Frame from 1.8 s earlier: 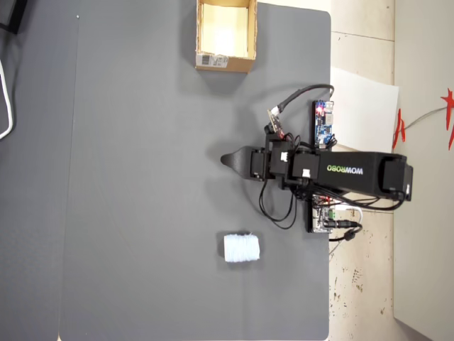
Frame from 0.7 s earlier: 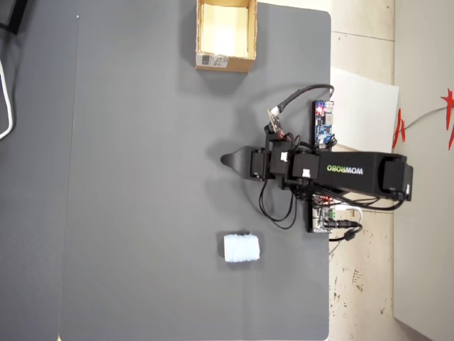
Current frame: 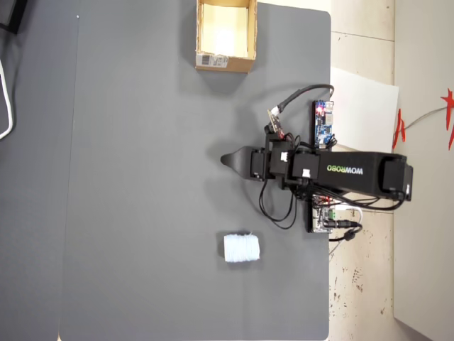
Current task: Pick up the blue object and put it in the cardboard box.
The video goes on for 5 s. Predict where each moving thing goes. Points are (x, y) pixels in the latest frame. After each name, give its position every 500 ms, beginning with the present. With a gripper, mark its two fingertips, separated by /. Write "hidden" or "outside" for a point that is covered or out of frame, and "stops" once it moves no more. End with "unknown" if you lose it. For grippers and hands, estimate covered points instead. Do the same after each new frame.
black robot gripper: (221, 159)/(223, 160) (221, 159)/(223, 160) (221, 159)/(223, 160) (221, 159)/(223, 160) (221, 161)/(223, 161) (222, 190)/(228, 178) (224, 230)/(234, 202) (225, 242)/(233, 212) (247, 249)/(252, 218) (248, 250)/(253, 222) (241, 253)/(248, 224)

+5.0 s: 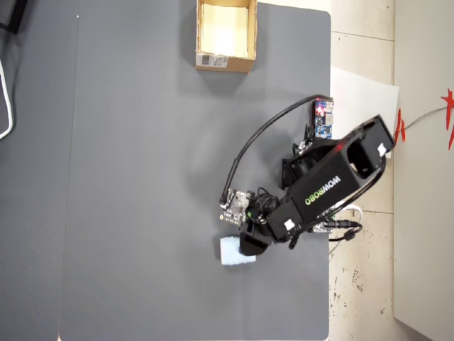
light blue spool of string: (238, 251) (232, 251) (231, 254) (231, 255) (228, 260) (224, 257) (218, 246) (208, 167) (220, 83) (234, 21) (231, 32)
black robot gripper: (241, 253)/(248, 224) (236, 249)/(244, 220) (235, 251)/(244, 221) (233, 259)/(242, 228) (227, 269)/(237, 240) (221, 271)/(228, 243) (214, 258)/(222, 233) (204, 171)/(213, 167) (218, 77)/(223, 94) (234, 8)/(235, 38) (231, 16)/(234, 48)

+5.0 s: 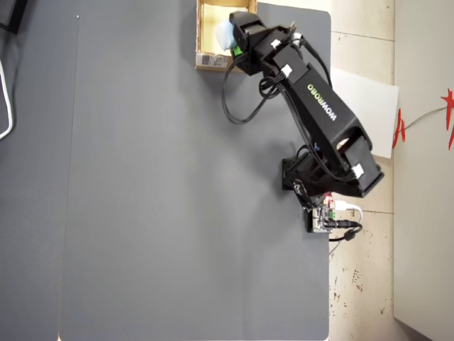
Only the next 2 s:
light blue spool of string: (231, 32) (221, 14) stops
black robot gripper: (231, 16)/(234, 48) (221, 2)/(226, 39) (199, 90)/(207, 105) (208, 119)/(214, 128) (217, 148)/(220, 151)

